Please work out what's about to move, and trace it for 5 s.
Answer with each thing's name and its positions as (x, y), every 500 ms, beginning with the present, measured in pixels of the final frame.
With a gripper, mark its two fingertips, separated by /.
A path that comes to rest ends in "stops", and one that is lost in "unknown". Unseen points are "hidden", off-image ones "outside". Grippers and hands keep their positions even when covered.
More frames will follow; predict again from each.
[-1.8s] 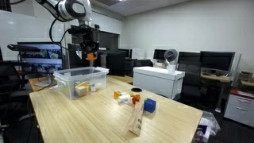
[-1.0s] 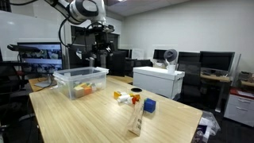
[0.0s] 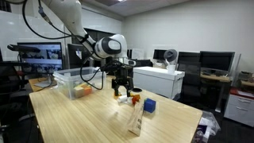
amber rectangular block: (117, 95) (117, 95) (117, 95) (117, 95) (117, 95) (118, 95) (120, 96) (122, 97) stops
gripper: (128, 97)/(118, 96) (130, 99)/(120, 98) (129, 97)/(120, 95) (129, 99)/(119, 96) (126, 89)/(117, 87) (127, 93)/(118, 90) (128, 97)/(119, 94) (132, 97)/(123, 94) (132, 95)/(123, 92) (129, 103)/(120, 99) (128, 105)/(119, 101)

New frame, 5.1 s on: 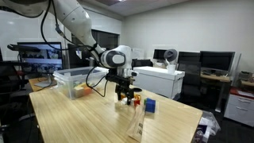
crumpled white paper: (127, 101) (130, 101) (131, 101) (131, 101) (131, 101) (130, 101) (131, 101) (134, 92) (138, 80) (130, 69) (109, 66)
small cream block: (127, 95) (129, 95) (130, 95) (130, 95) (130, 95) (129, 95) (131, 94) (132, 93) stops
small amber cube: (138, 97) (140, 97) (140, 97) (140, 97) (140, 97) (140, 97) (141, 98) (142, 97) stops
small red cube: (137, 102) (138, 102) (139, 102) (139, 102) (139, 102) (139, 102) (141, 102) stops
gripper: (128, 105)/(120, 101) (133, 103)/(128, 101) (134, 81)/(134, 81) (134, 84)/(130, 83) (134, 98)/(125, 96) (133, 103)/(124, 100) (137, 103)/(128, 101) (134, 102)/(131, 102) (139, 91)/(137, 91) (131, 66)/(129, 66) (108, 66)/(106, 65)

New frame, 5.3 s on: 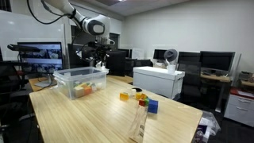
crumpled white paper: (100, 66) (97, 79) (95, 84) stops
amber rectangular block: (124, 97) (124, 97) (124, 97) (124, 97) (125, 94) (125, 87) (126, 78) (109, 61) (104, 68) (101, 80) (101, 83)
gripper: (102, 66)/(99, 65) (98, 67)/(92, 66) (117, 72)/(106, 70) (129, 90)/(118, 87) (129, 94)/(118, 92) (126, 97)/(121, 96) (129, 81)/(125, 81) (112, 61)/(109, 61) (101, 65)/(95, 63) (118, 67)/(108, 65) (138, 85)/(128, 83)

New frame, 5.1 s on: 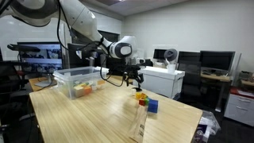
small cream block: (133, 92) (134, 92) (135, 91) (125, 66) (105, 68) (94, 75) (94, 81) stops
small yellow block: (138, 96) (137, 95) (137, 95) (137, 95) (137, 95) (137, 95) (137, 95) (137, 95) (137, 95) (136, 86) (125, 83)
gripper: (139, 88)/(128, 86) (138, 92)/(131, 92) (139, 91)/(133, 91) (129, 67)/(124, 66) (104, 58)/(99, 57) (102, 62)/(93, 58) (132, 76)/(121, 74) (140, 93)/(130, 92) (141, 96)/(133, 95) (141, 91)/(137, 90) (125, 68)/(121, 67)

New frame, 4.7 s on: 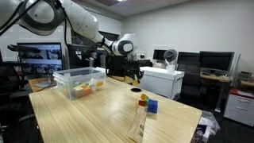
small yellow block: (136, 82) (120, 84) (105, 85) (90, 87) stops
small amber cube: (144, 97) (144, 97) (144, 97) (144, 97) (145, 97) (146, 97) (145, 97) (143, 91) (133, 70) (112, 76) (91, 81)
gripper: (139, 83)/(135, 83) (117, 63)/(113, 62) (95, 60)/(89, 58) (127, 72)/(117, 70) (151, 91)/(140, 90) (152, 100)/(142, 99) (150, 99)/(142, 98) (149, 96)/(143, 96) (136, 68)/(130, 67) (109, 57)/(102, 55) (95, 60)/(85, 56)

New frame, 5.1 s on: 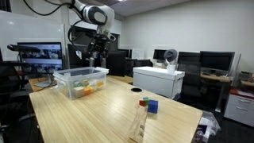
gripper: (101, 62)/(91, 58) (136, 78)/(125, 75) (146, 97)/(135, 95) (145, 105)/(136, 104) (142, 102)/(139, 101) (137, 75)/(136, 75) (141, 84)/(135, 83) (146, 95)/(136, 95) (147, 98)/(137, 97) (153, 97)/(141, 97) (149, 97)/(136, 97)

